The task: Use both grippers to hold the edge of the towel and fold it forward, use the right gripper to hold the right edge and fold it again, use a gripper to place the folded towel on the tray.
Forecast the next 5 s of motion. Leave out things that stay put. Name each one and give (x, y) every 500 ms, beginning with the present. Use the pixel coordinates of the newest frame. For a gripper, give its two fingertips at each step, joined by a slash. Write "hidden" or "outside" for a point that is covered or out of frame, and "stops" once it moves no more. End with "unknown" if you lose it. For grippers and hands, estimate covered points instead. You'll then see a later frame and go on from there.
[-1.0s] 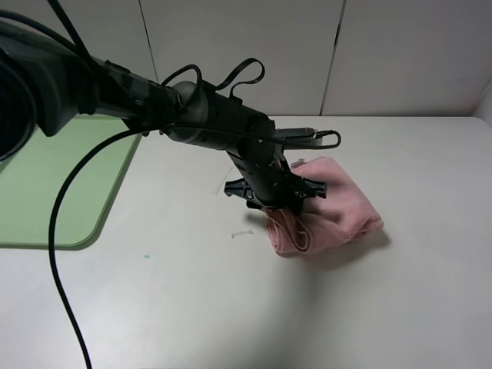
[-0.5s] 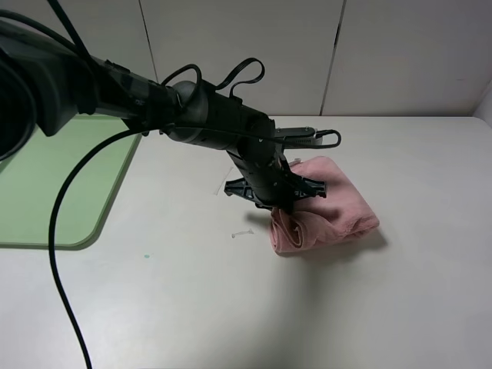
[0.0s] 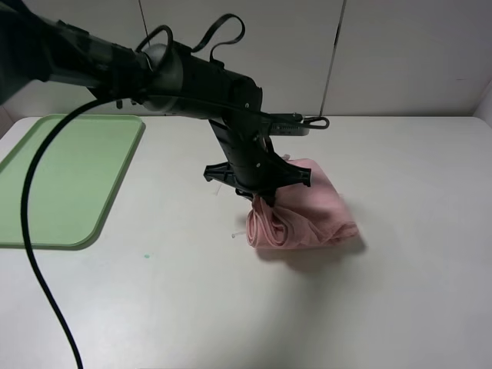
folded pink towel: (301, 209) (263, 200) (213, 179) (156, 161) (109, 146) (83, 141) (80, 144) (77, 148) (68, 155) (64, 158) (64, 158)
black robot gripper: (271, 206)/(261, 203) (244, 181)/(233, 178) (202, 158)/(189, 154) (142, 142)/(128, 139) (93, 127)/(78, 125) (66, 124)/(50, 123) (64, 131)/(47, 130) (61, 138)/(44, 137) (56, 138)/(15, 139) (38, 131)/(1, 132) outside

